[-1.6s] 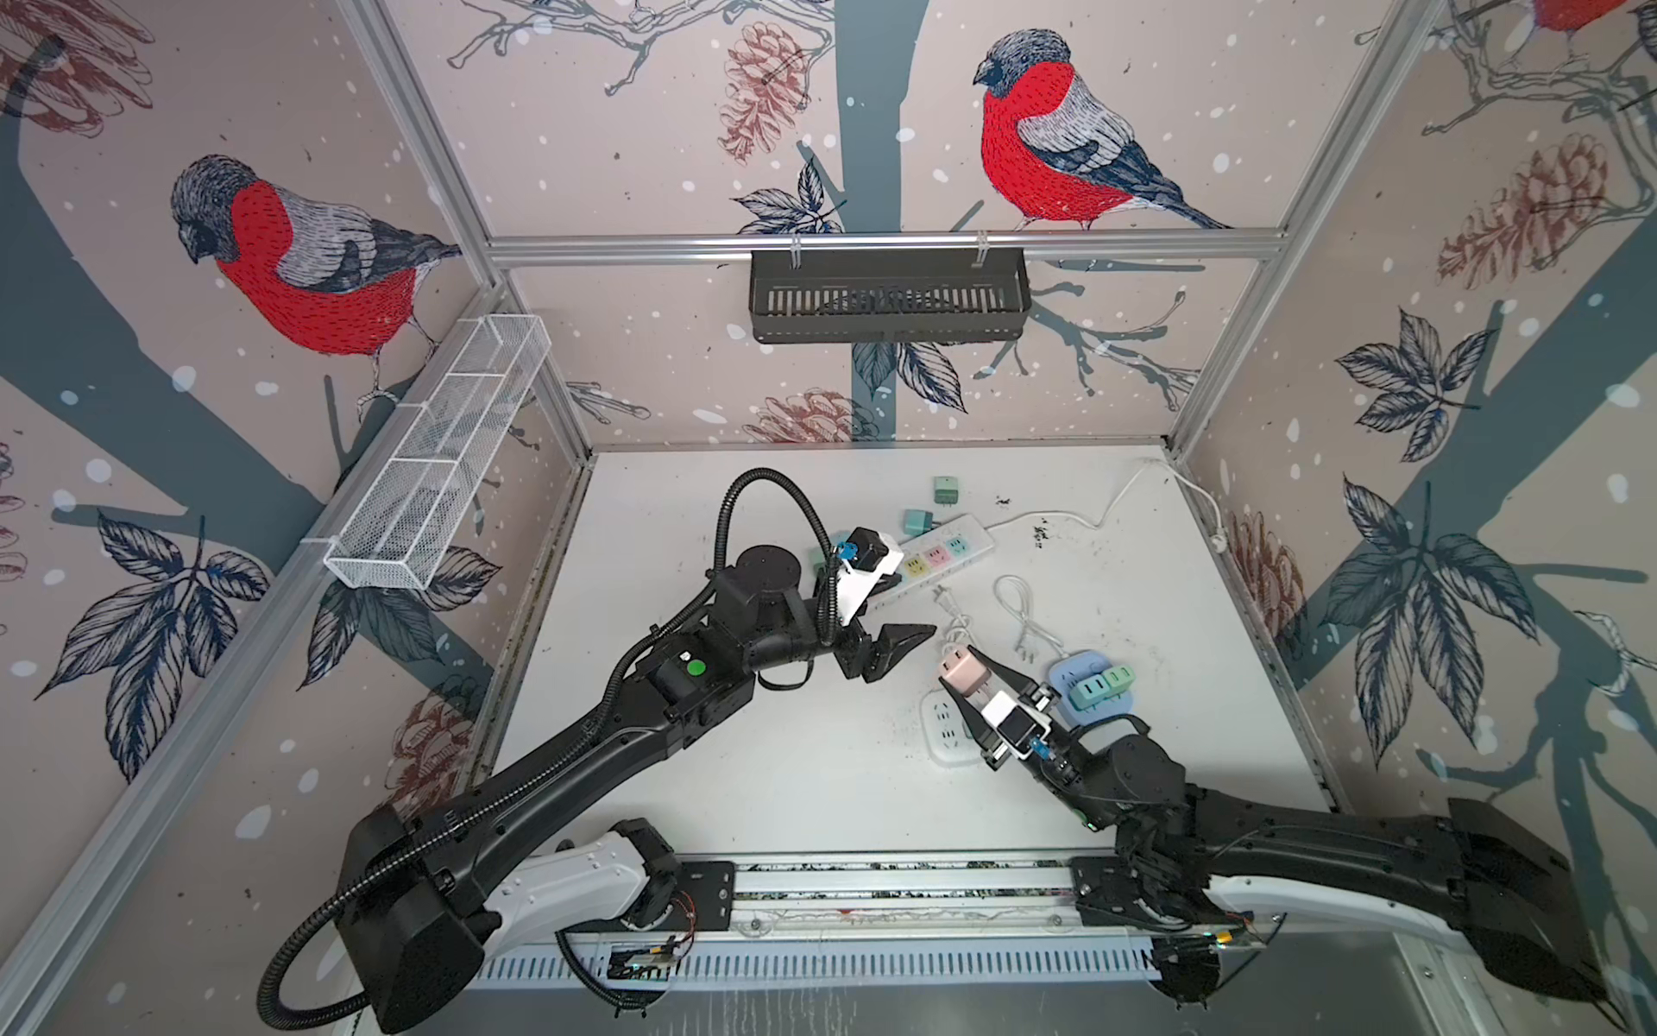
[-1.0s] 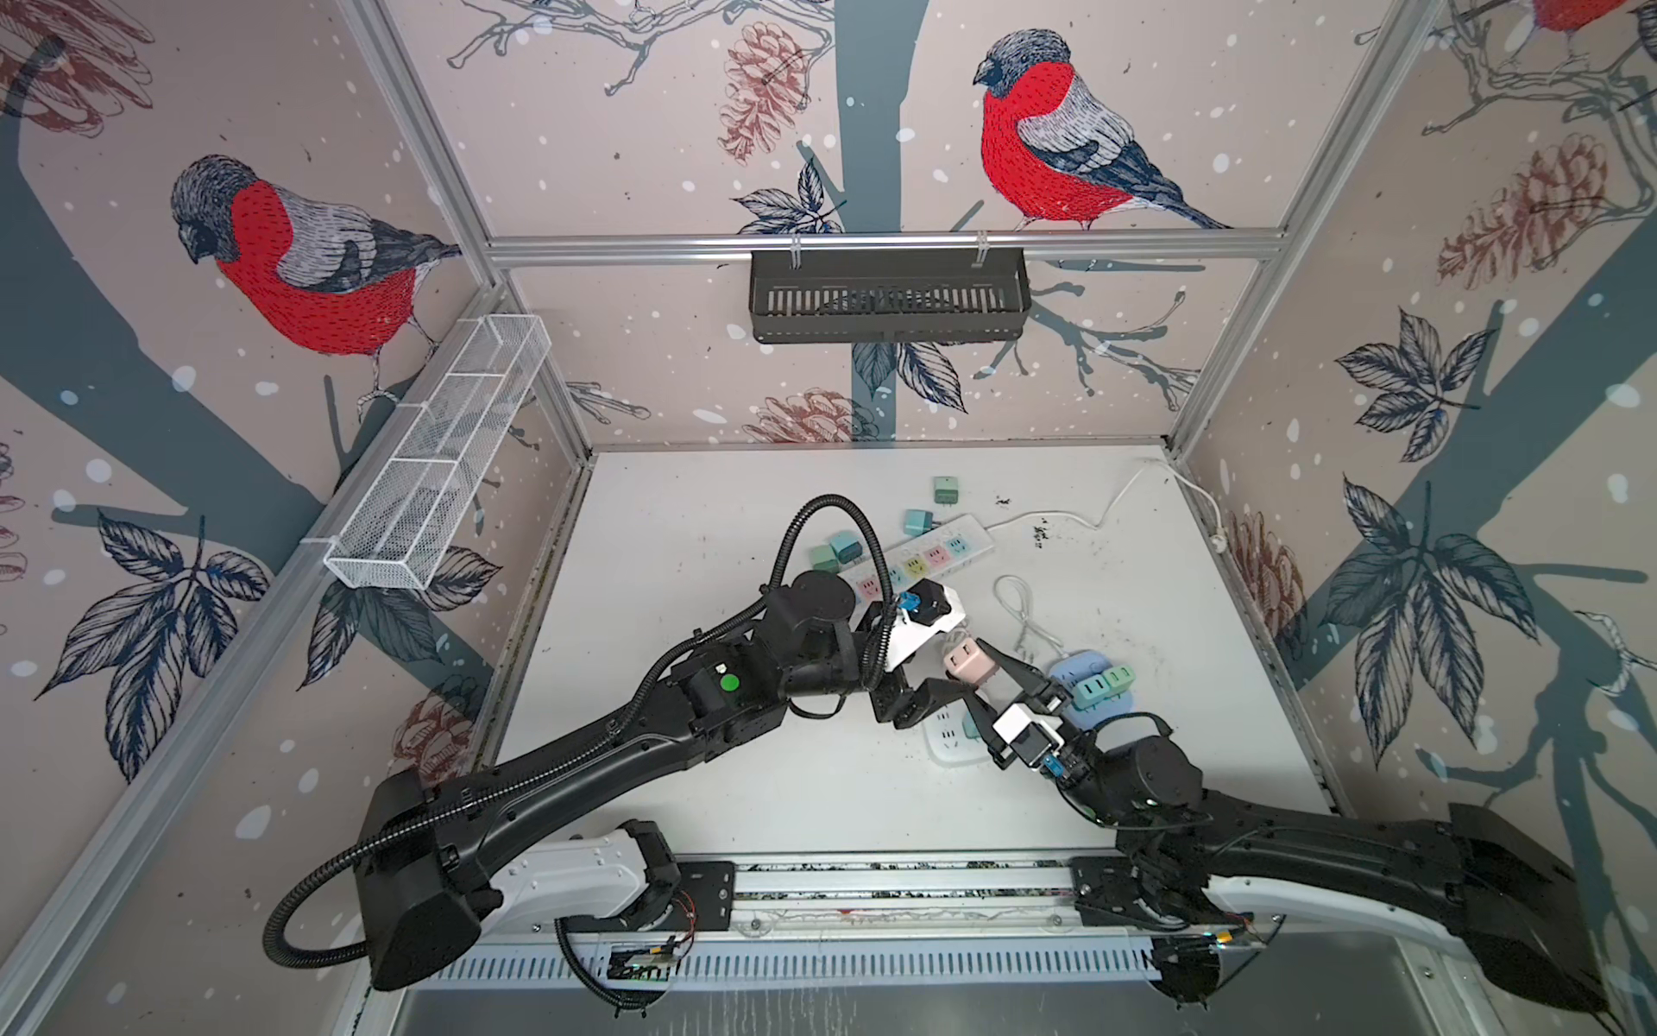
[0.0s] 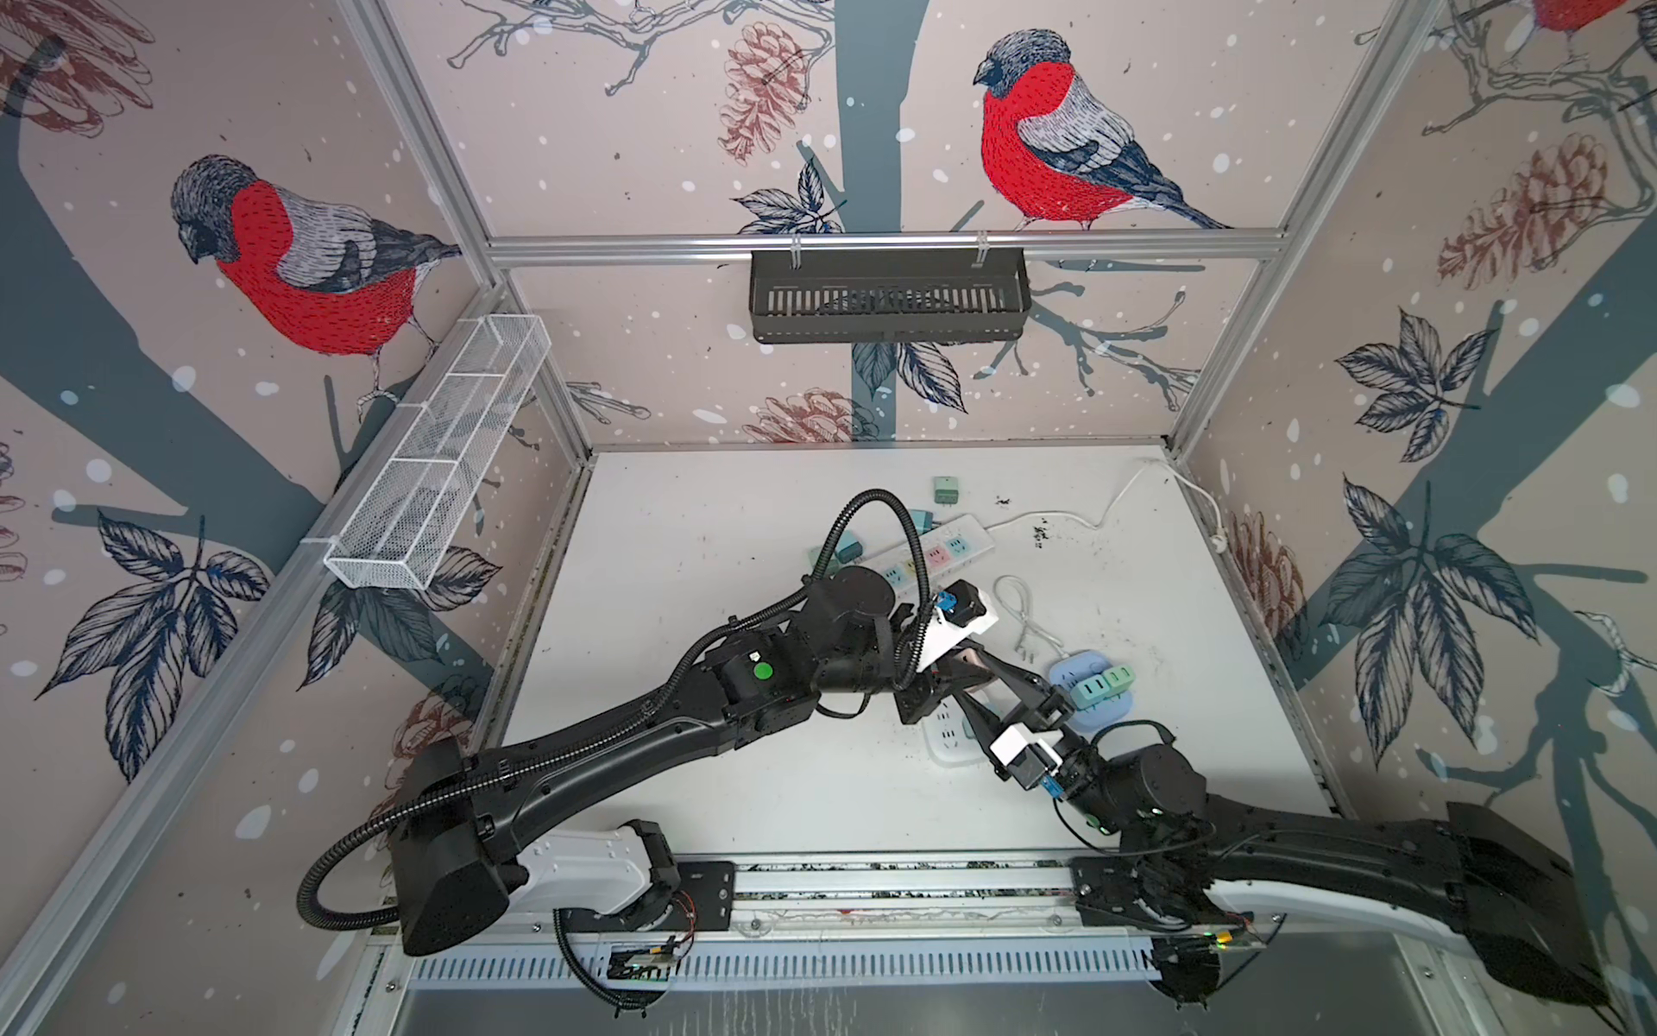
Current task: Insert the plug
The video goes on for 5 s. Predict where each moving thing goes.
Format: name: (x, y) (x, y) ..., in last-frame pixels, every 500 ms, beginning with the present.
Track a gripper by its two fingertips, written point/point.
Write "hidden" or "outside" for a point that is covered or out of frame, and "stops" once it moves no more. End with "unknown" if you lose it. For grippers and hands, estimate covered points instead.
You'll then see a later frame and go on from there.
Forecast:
pink plug: (955, 666) (927, 654) (911, 649) (918, 673) hidden hidden hidden hidden hidden hidden hidden
robot's left gripper: (981, 654)/(988, 673) (959, 640)/(969, 663) (918, 617)/(932, 638) (919, 653)/(931, 672) (925, 679)/(937, 697) (955, 701)/(966, 720) (958, 708)/(968, 727) (962, 710)/(972, 729) (966, 714)/(976, 733) (962, 711)/(975, 738) (947, 695)/(973, 743)
robot's right gripper: (949, 682)/(976, 653) (951, 699)/(1015, 636) (1028, 645)/(1100, 610) (1082, 605)/(1149, 603) (1078, 606)/(1142, 602) stops

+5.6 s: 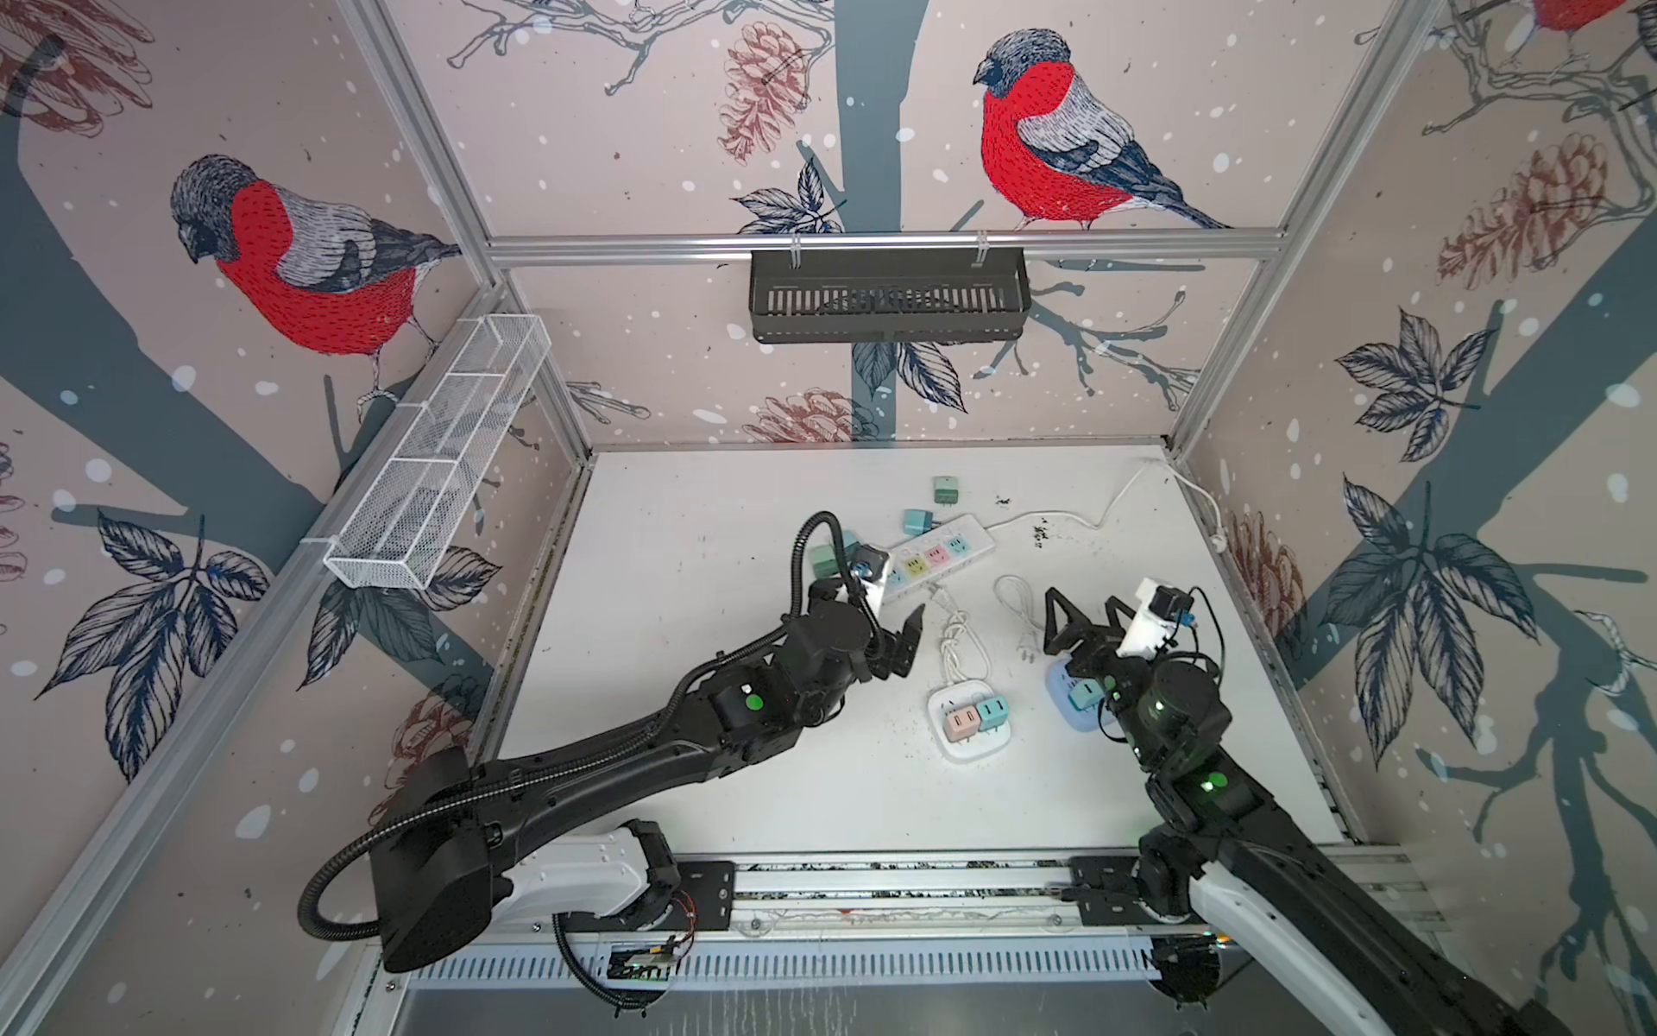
pink plug: (961, 723) (961, 723) (938, 736) (901, 758) (864, 780) (855, 785) (820, 751) (765, 664) (739, 611) stops
white square socket block: (968, 720) (968, 720) (948, 734) (915, 757) (882, 780) (874, 785) (837, 758) (778, 680) (748, 631) stops
teal plug: (989, 710) (989, 711) (969, 728) (934, 754) (900, 780) (892, 785) (847, 765) (776, 687) (740, 637) hidden hidden
robot's left gripper: (858, 579)/(922, 608) (742, 551)/(818, 549) (678, 575)/(750, 556) (680, 575)/(753, 556) (665, 580)/(736, 559) (662, 580)/(733, 559) (661, 580)/(732, 559) stops
robot's right gripper: (1050, 592)/(1106, 600) (995, 656)/(1012, 659) (985, 702)/(1005, 704) (920, 725)/(945, 728) (880, 698)/(914, 702) (932, 790)/(965, 776) (874, 812)/(907, 784) (780, 718)/(811, 701) (751, 680)/(780, 660) (833, 563)/(866, 555) (895, 532)/(935, 530)

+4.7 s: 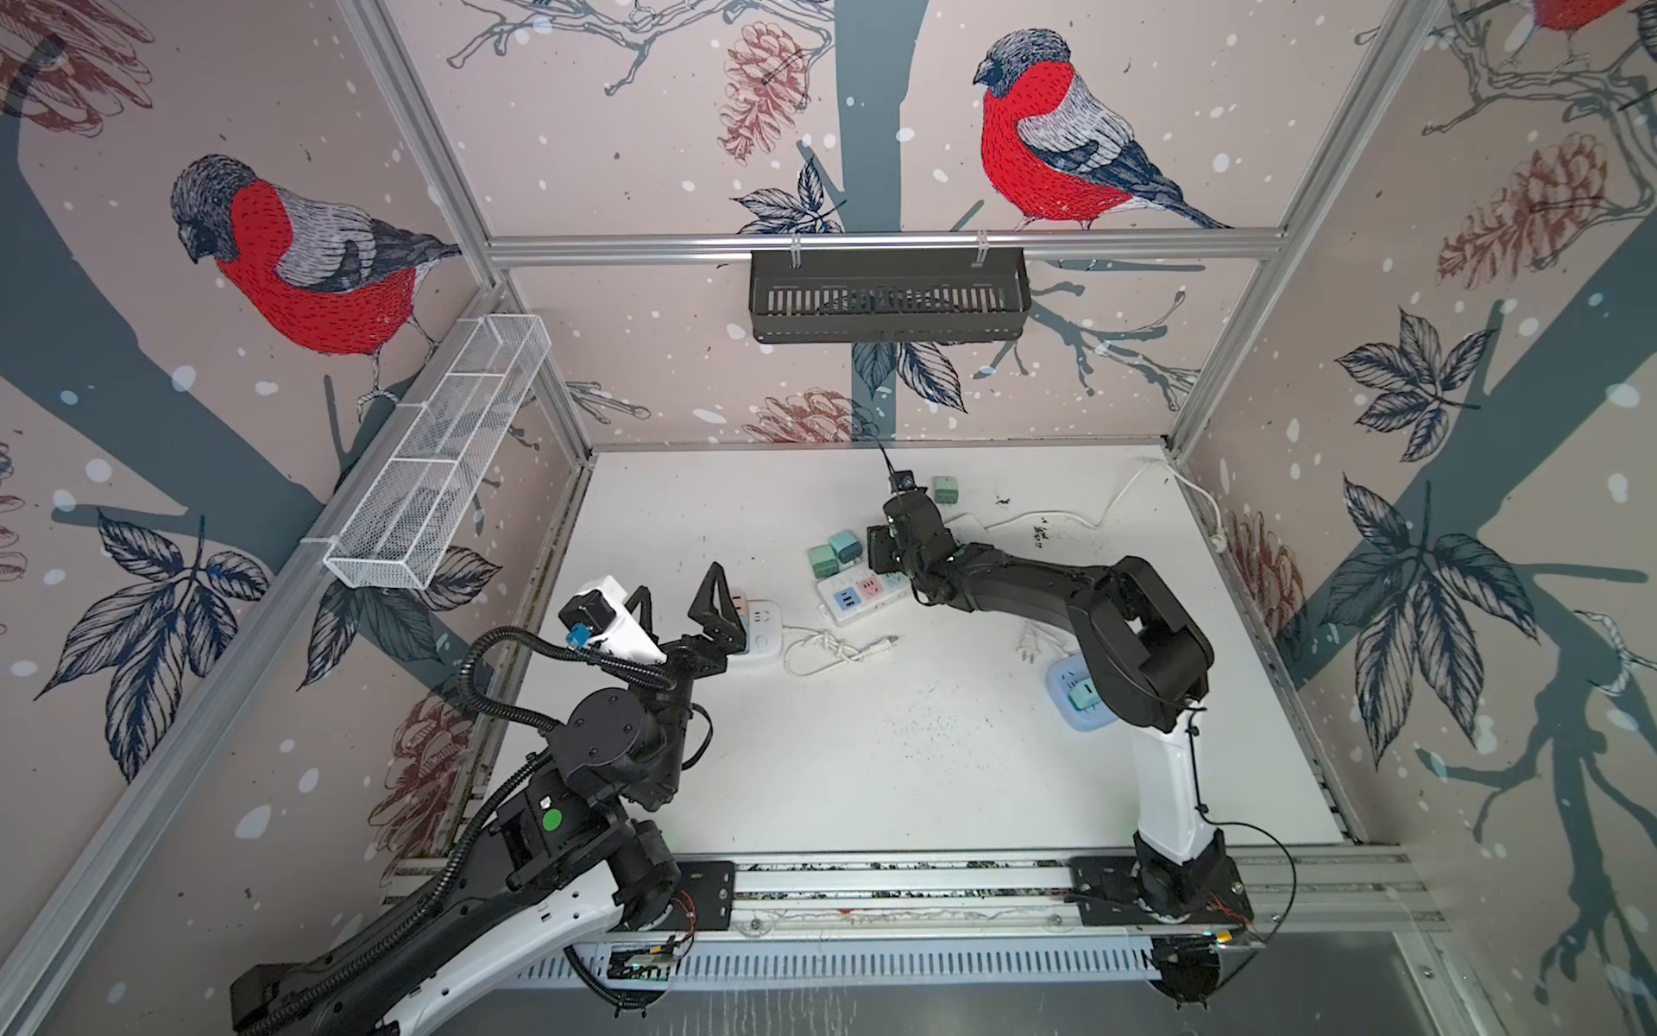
long white power strip: (906, 567) (906, 569) (917, 590) (923, 613) stops
blue socket block with green plugs: (1090, 686) (1090, 686) (1111, 717) (1138, 752) (1148, 761) (1149, 761) (1149, 761) (1149, 761) (1149, 761) (1149, 761) hidden
teal plug: hidden hidden (916, 521) (916, 521) (916, 521) (916, 521) hidden (904, 523) hidden (932, 521) (984, 588)
robot's left gripper: (649, 588)/(719, 566) (650, 587)/(721, 565) (655, 585)/(728, 565) (662, 582)/(735, 564) (665, 580)/(738, 562) (675, 576)/(749, 561) (674, 575)/(749, 561) (679, 573)/(754, 561) (684, 572)/(759, 560) (699, 569)/(774, 564) (778, 551)/(853, 570)
robot's right gripper: (866, 537)/(900, 532) (894, 523)/(934, 520) (913, 550)/(953, 546) (932, 588)/(975, 586) (925, 552)/(969, 552) (906, 510)/(948, 508) (889, 523)/(928, 518) (889, 534)/(923, 529) (897, 532)/(918, 528) (915, 522)/(940, 518) (967, 594)/(995, 585)

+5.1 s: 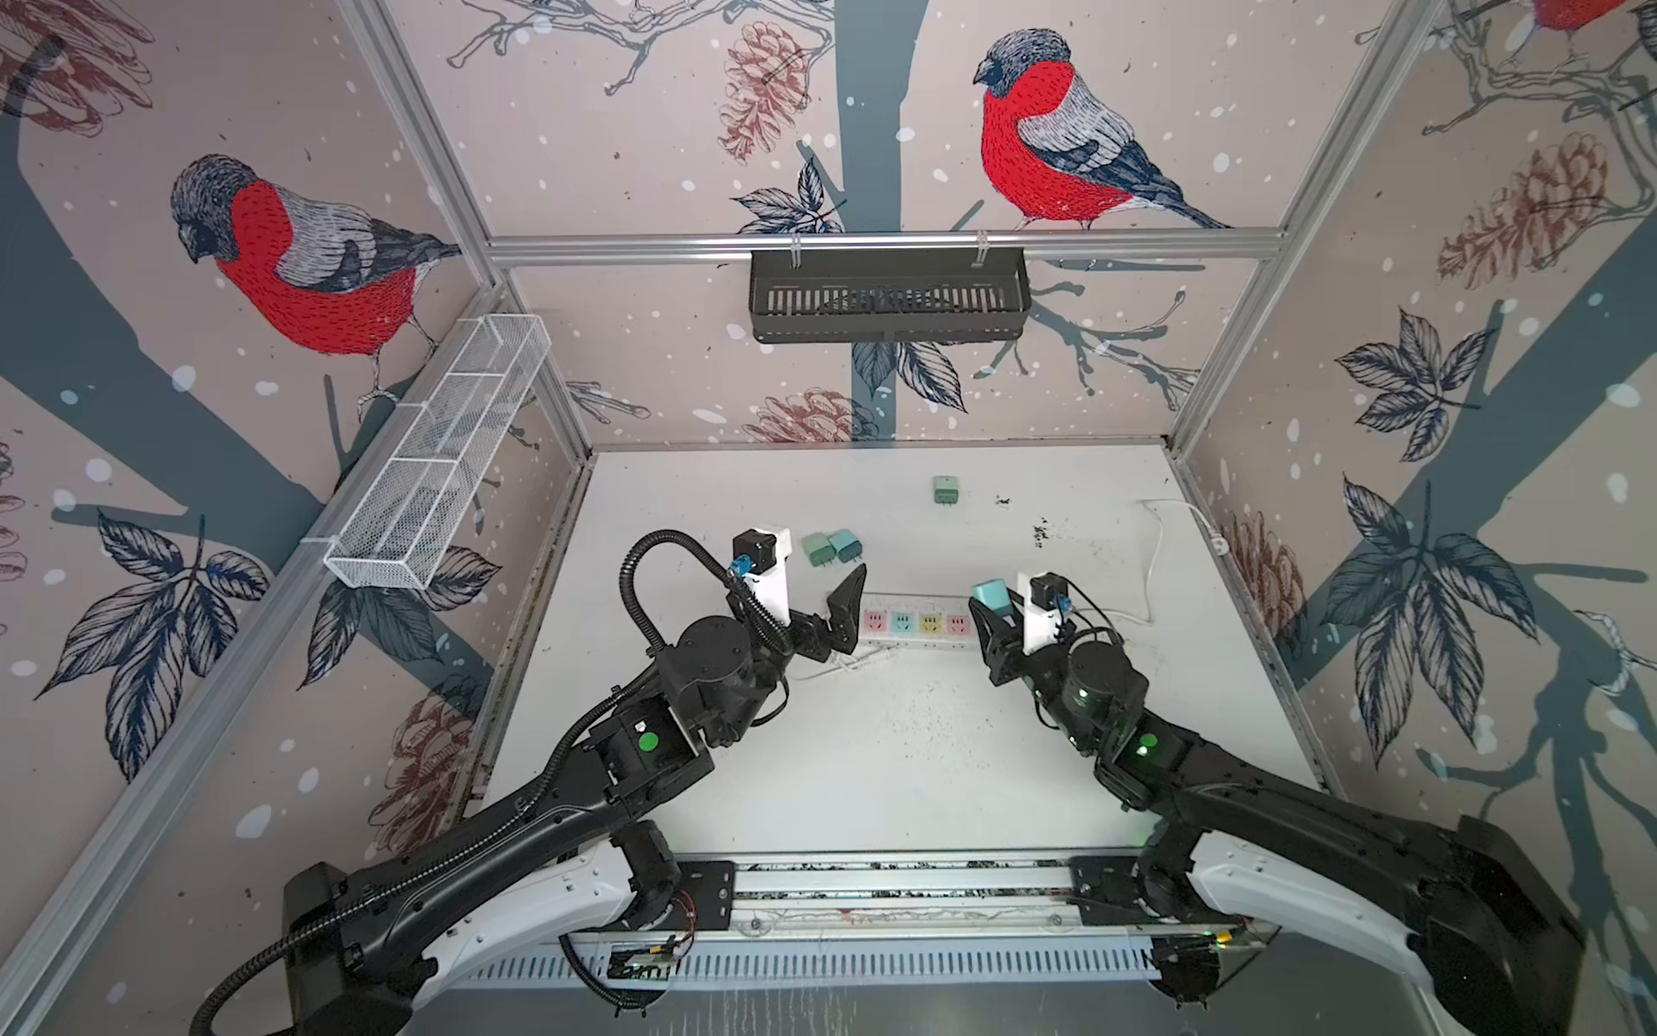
teal plug: (992, 598) (1002, 622) (968, 658) (957, 642) (948, 627) (919, 616) hidden hidden hidden hidden hidden
robot's left gripper: (789, 548)/(863, 568) (860, 574)/(919, 627) (911, 587)/(953, 638) (929, 598)/(966, 643) (958, 620)/(971, 635) (937, 612)/(952, 630) (881, 576)/(899, 588) (901, 574)/(917, 587) (958, 574)/(968, 591) (987, 586)/(993, 603) (1002, 596)/(1005, 613)
robot's right gripper: (972, 601)/(999, 591) (981, 625)/(1008, 608) (950, 667)/(971, 638) (936, 658)/(959, 628) (930, 646)/(954, 617) (923, 660)/(982, 596) (1030, 598)/(1101, 584) (1080, 586)/(1144, 602) (1054, 591)/(1115, 603) stops

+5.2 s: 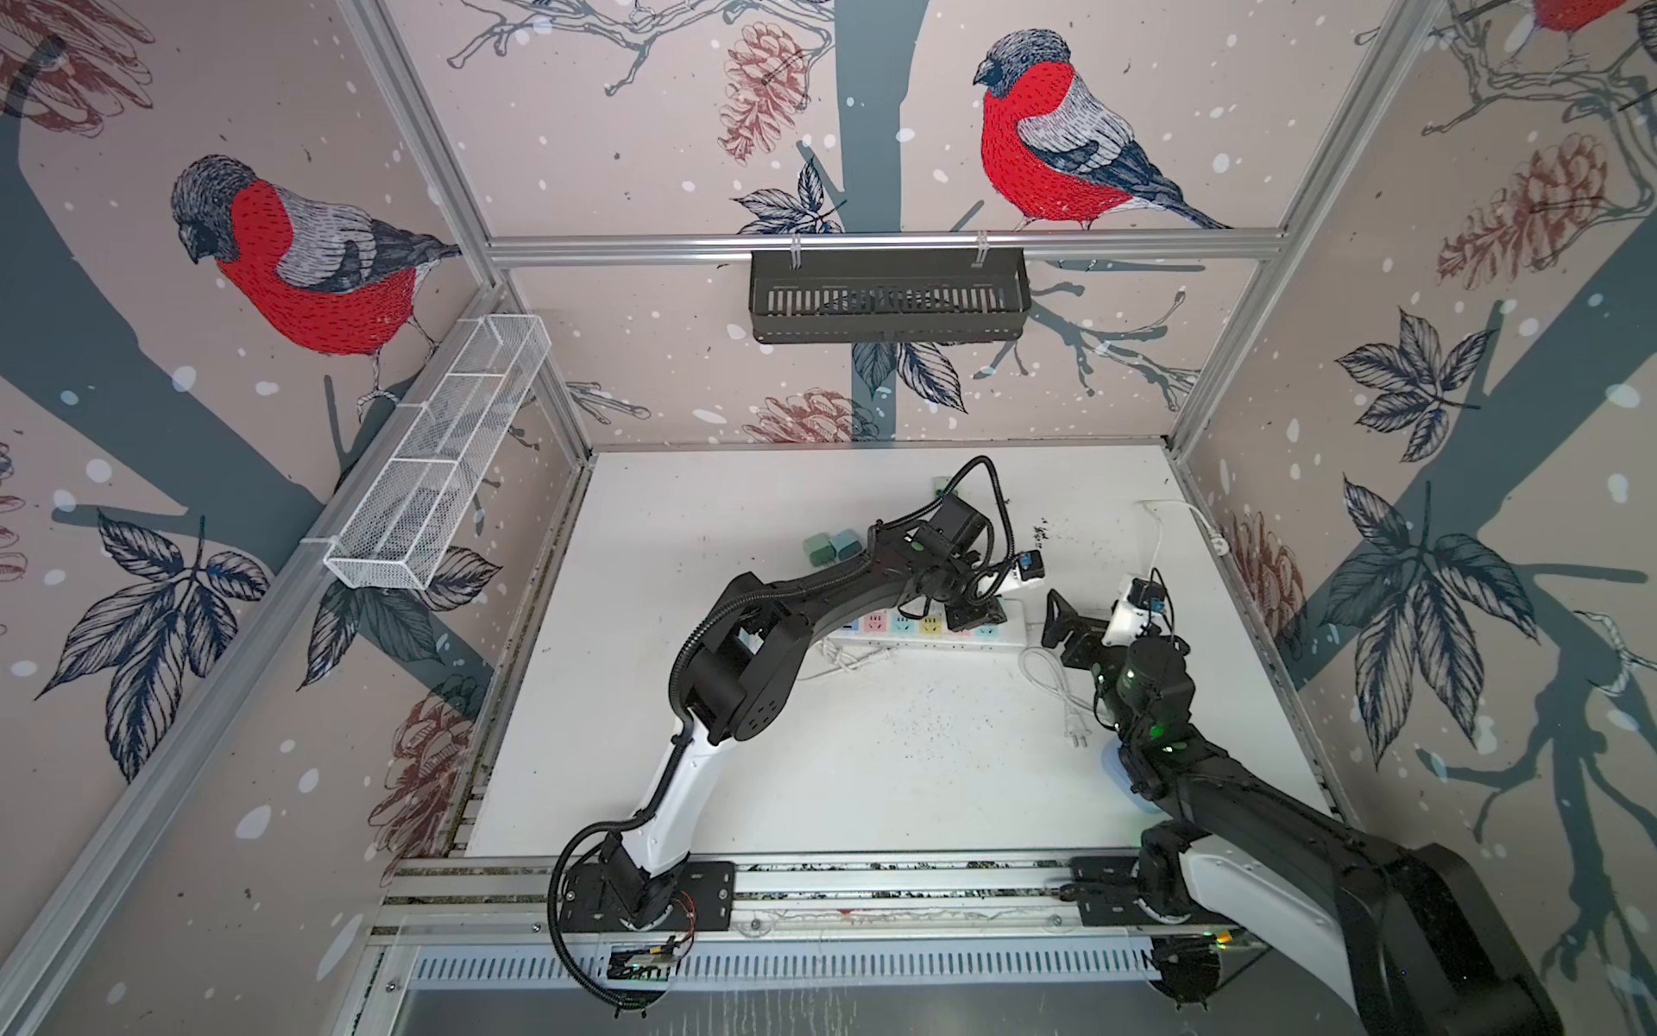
robot's left gripper: (1002, 603)/(1005, 620) (1004, 606)/(1007, 622) (1001, 611)/(1004, 628) (988, 611)/(994, 627) (967, 605)/(983, 633) (947, 572)/(979, 626) (827, 529)/(891, 560) (778, 524)/(847, 543) stops
robot's right gripper: (1051, 593)/(1112, 603) (1051, 592)/(1112, 602) (1073, 582)/(1134, 600) (1098, 576)/(1139, 593) (1090, 582)/(1130, 594) (1093, 577)/(1132, 587) (1046, 560)/(1096, 569) (1009, 508)/(1071, 526) (982, 481)/(1042, 495) (937, 480)/(989, 484) (922, 491)/(961, 490)

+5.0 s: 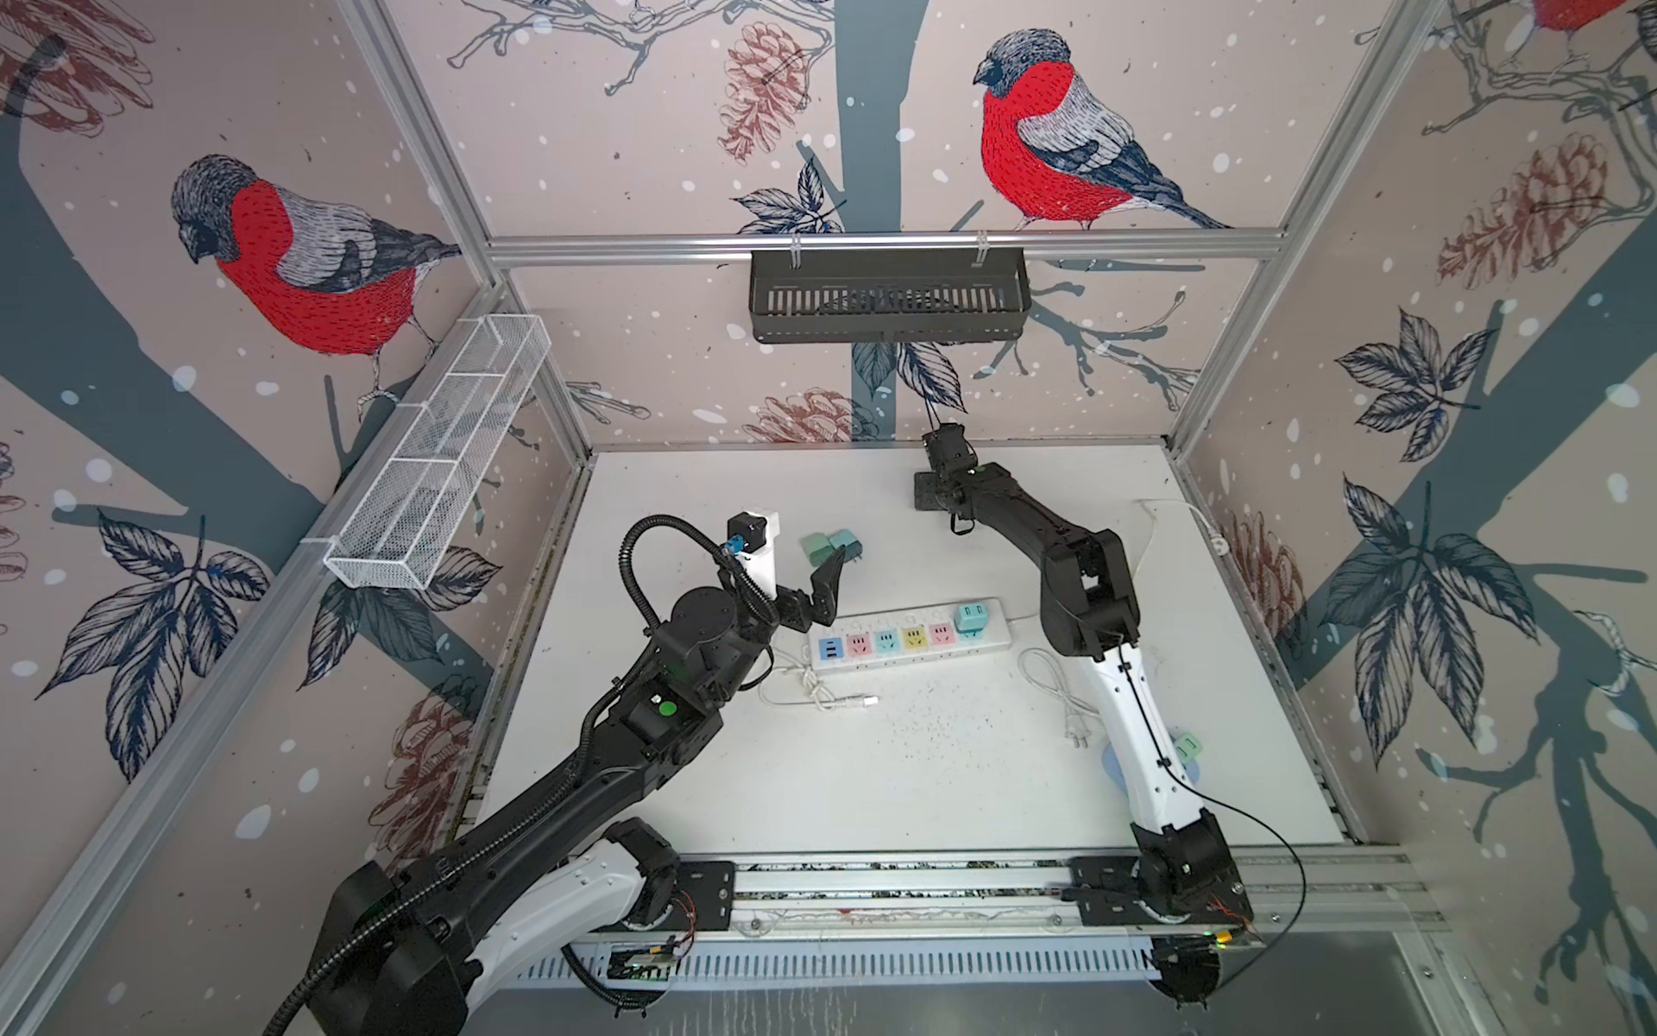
green plug: hidden hidden hidden hidden (986, 588) (972, 595) (953, 603) (941, 607) (936, 601) (932, 598) (898, 588)
robot's left gripper: (773, 528)/(841, 548) (774, 528)/(843, 548) (780, 529)/(847, 551) (778, 529)/(845, 552) (799, 532)/(861, 562) (859, 544)/(905, 590) (903, 560)/(938, 608) (920, 571)/(948, 611) (940, 587)/(949, 601) (935, 584)/(946, 602) (910, 580)/(924, 597)
robot's right gripper: (922, 491)/(961, 490) (925, 491)/(948, 490) (919, 506)/(942, 504) (934, 519)/(961, 516) (967, 578)/(995, 570) (955, 603)/(983, 587) (929, 619)/(956, 595) (917, 616)/(944, 591) (916, 612)/(944, 587) (922, 619)/(967, 582) (1008, 621)/(1079, 592)

